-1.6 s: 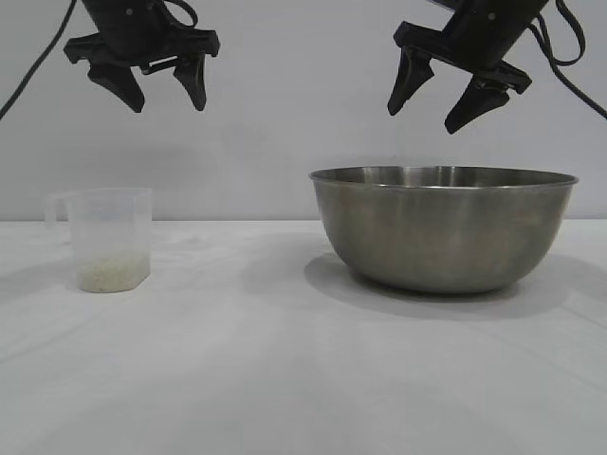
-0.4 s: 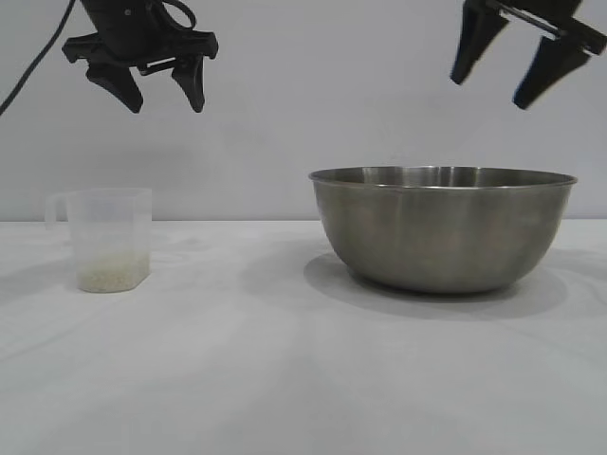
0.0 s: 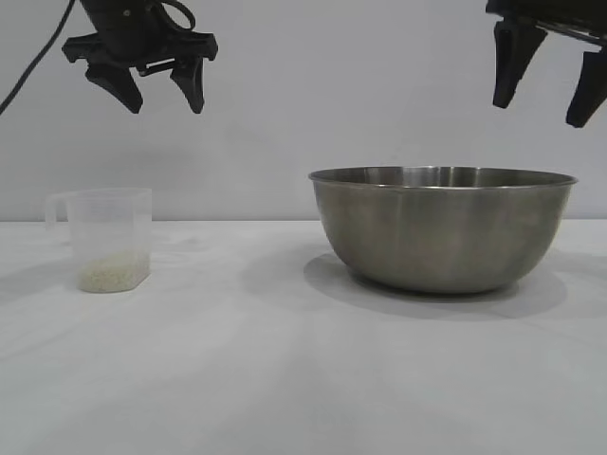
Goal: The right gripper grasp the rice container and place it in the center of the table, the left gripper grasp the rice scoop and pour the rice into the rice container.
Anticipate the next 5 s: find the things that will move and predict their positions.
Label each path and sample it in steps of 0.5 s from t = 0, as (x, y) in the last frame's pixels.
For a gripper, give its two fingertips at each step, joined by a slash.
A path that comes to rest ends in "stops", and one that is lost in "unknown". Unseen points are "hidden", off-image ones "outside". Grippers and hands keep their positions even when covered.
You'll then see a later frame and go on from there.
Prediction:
stainless steel bowl: (443, 227) (443, 227) (442, 227) (427, 228) (370, 235) stops
right gripper: (500, 107)/(575, 126) (520, 156)/(572, 172) (538, 201)/(568, 213) (531, 202)/(540, 205) (473, 207)/(488, 210) (445, 173)/(506, 186) (467, 123)/(540, 134) outside outside outside outside

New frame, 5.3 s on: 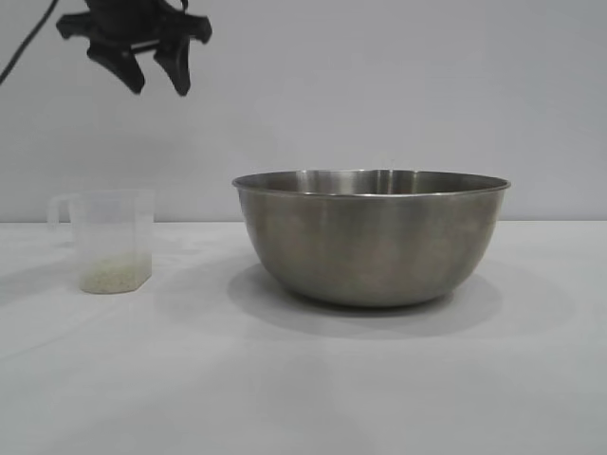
clear plastic measuring cup: (108, 239) (108, 239) (108, 239) (108, 239) (108, 239) (108, 239) (108, 239) (111, 239) (119, 237) (145, 193) (196, 93)
left gripper: (138, 93)/(183, 95) (107, 79)/(158, 79) (14, 78)/(83, 79) (10, 120)/(36, 124) (28, 208)/(41, 210) (32, 258)/(44, 260) (40, 271)/(52, 273) (64, 246)/(66, 250) (96, 217)/(95, 220) (126, 166)/(129, 170) (176, 63)/(173, 70)

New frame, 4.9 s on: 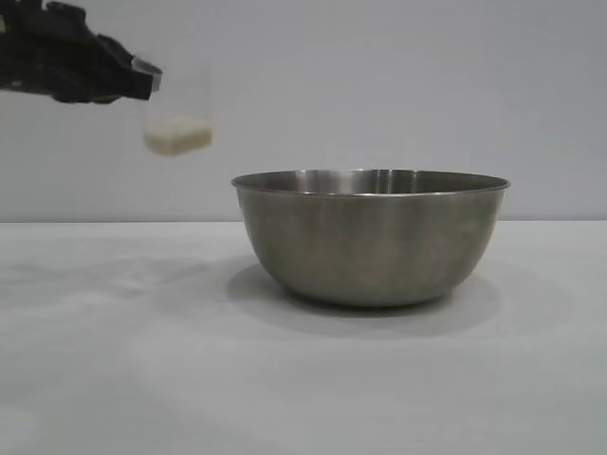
clear plastic measuring cup: (175, 107) (260, 51) (293, 74) (326, 96) (335, 42) (286, 46) (196, 104) (135, 148) (127, 192) (130, 225) (134, 234)
left gripper: (156, 82)/(150, 89) (240, 8)/(245, 14) (301, 22)/(303, 30) (362, 36)/(360, 46) outside (252, 51)/(247, 62) (189, 77)/(189, 84) (125, 116)/(130, 119) (116, 164)/(122, 168) (113, 195)/(119, 198) (79, 237)/(87, 237)

